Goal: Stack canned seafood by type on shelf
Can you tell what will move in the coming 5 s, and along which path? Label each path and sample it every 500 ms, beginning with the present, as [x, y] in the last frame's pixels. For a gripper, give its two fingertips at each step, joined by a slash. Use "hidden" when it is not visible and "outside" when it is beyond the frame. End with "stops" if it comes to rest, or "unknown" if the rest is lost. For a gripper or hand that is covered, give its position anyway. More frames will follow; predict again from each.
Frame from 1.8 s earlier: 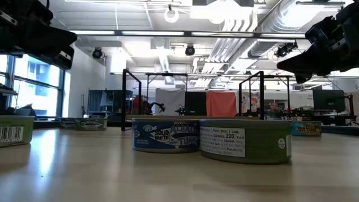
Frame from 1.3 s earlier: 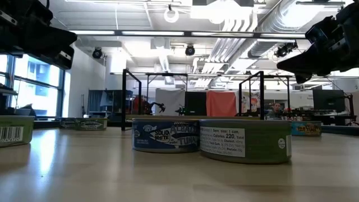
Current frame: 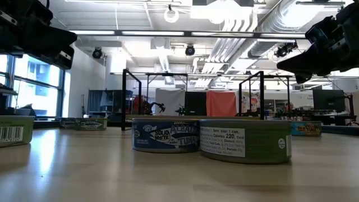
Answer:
teal yellowfin tuna can: [306, 128] [306, 128] [306, 128] [306, 128] [306, 128] [302, 129] [294, 130] [293, 130] [293, 130] hidden hidden
robot's left gripper: [76, 38]/[76, 38] [76, 38]/[76, 38] [77, 35]/[76, 35] [77, 32]/[77, 32] [85, 25]/[85, 25] [88, 24]/[88, 24] [93, 23]/[93, 23] [103, 31]/[102, 31] [107, 36]/[107, 35] [107, 32]/[107, 32] [107, 31]/[107, 31]
robot's right gripper: [278, 68]/[278, 68] [277, 67]/[277, 67] [276, 68]/[276, 68] [277, 93]/[277, 95] [284, 116]/[287, 115] [290, 126]/[293, 124] [268, 103]/[269, 107] [294, 105]/[288, 103] [294, 130]/[289, 125] [277, 127]/[277, 126] [257, 102]/[257, 102]

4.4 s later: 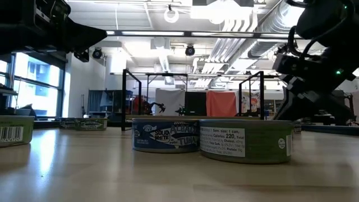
teal yellowfin tuna can: hidden hidden hidden [245, 109] [246, 119] [248, 125] [249, 124] [251, 123] [239, 105] [227, 106] [228, 107]
robot's right gripper: [280, 131]/[280, 131] [260, 106]/[260, 106] [252, 96]/[252, 96] [236, 82]/[236, 81] [240, 97]/[239, 95] [273, 128]/[266, 121] [266, 136]/[264, 133] [261, 122]/[261, 122] [242, 97]/[242, 97] [224, 102]/[224, 102] [227, 104]/[227, 104]

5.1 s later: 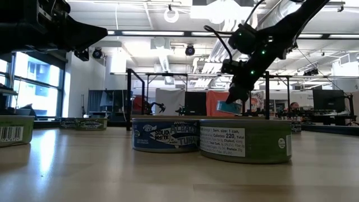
teal yellowfin tuna can: [229, 107] [234, 110] stops
robot's left gripper: [108, 33]/[108, 32] [108, 32]/[108, 32] [108, 32]/[108, 32] [108, 33]/[108, 33] [109, 16]/[109, 16] [148, 22]/[147, 22] [172, 46]/[172, 46] [171, 104]/[168, 107] [171, 121]/[169, 126] [167, 127]/[167, 127] [168, 117]/[168, 117]
robot's right gripper: [227, 103]/[227, 103] [232, 106]/[232, 106] [231, 99]/[234, 95] [202, 83]/[204, 81] [232, 86]/[230, 87] [263, 71]/[260, 72] [251, 68]/[248, 69] [241, 63]/[237, 66] [236, 64]/[233, 67] [233, 62]/[230, 65] [234, 61]/[231, 65]

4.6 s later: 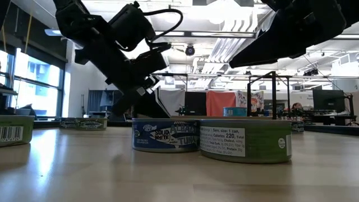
dark blue tuna can: hidden hidden hidden [202, 74] [206, 105] [207, 112] [207, 112] [207, 112] [204, 112] [202, 112] [201, 112]
robot's left gripper: [166, 127]/[166, 127] [170, 111]/[170, 111] [176, 91]/[176, 91] [208, 53]/[208, 53] [209, 94]/[209, 94] [209, 98]/[209, 98] [203, 92]/[203, 92] [198, 109]/[198, 109] [195, 109]/[195, 109] [194, 109]/[194, 109] [195, 93]/[195, 93]
robot's right gripper: [233, 62]/[230, 65] [236, 60]/[233, 63] [253, 45]/[249, 48] [253, 45]/[249, 49] [255, 55]/[253, 57] [253, 59]/[252, 60] [244, 63]/[246, 64] stops

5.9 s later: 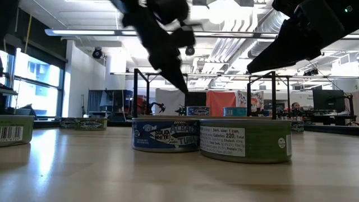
green tuna can: [91, 124] [91, 124] [91, 124] [91, 124] [92, 124] [95, 124] [95, 126] [125, 123] hidden hidden hidden
robot's left gripper: [185, 91]/[185, 91] [153, 53]/[153, 53] [101, 80]/[101, 80] [92, 106]/[97, 108] [98, 113]/[99, 117] [96, 125]/[95, 128] [93, 126]/[93, 127] [128, 104]/[128, 105] [172, 118]/[172, 118] [187, 97]/[187, 97] [166, 111]/[163, 113]
robot's right gripper: [248, 68]/[249, 71] [238, 64]/[239, 66] [223, 63]/[223, 66] [221, 62]/[222, 65] [220, 61]/[221, 64] [220, 61]/[221, 64] [231, 49]/[228, 54] [240, 29]/[238, 36] [240, 29]/[238, 36] [231, 69]/[224, 70] [212, 85]/[204, 81]

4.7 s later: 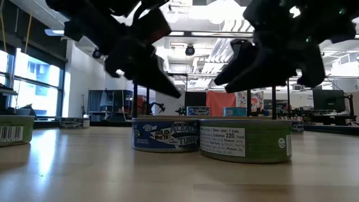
green tuna can: hidden hidden hidden hidden hidden [181, 105] [180, 107] [178, 107] [174, 105] [169, 101] [165, 98]
robot's left gripper: [178, 97]/[178, 97] [168, 124]/[163, 129] [178, 121]/[178, 121] [187, 109]/[187, 109] [186, 86]/[186, 86] [182, 66]/[179, 70] [183, 92]/[179, 102] [181, 97]/[177, 104] [175, 84]/[174, 91] [176, 83]/[176, 88] [168, 90]/[167, 96]
robot's right gripper: [225, 91]/[215, 84] [214, 85]/[206, 82] [210, 90]/[202, 84] [201, 125]/[193, 108] [190, 112]/[188, 102] [182, 105]/[183, 100] [187, 111]/[187, 106] [181, 106]/[182, 102] [206, 92]/[207, 88] [256, 71]/[255, 66] [252, 62]/[253, 56]

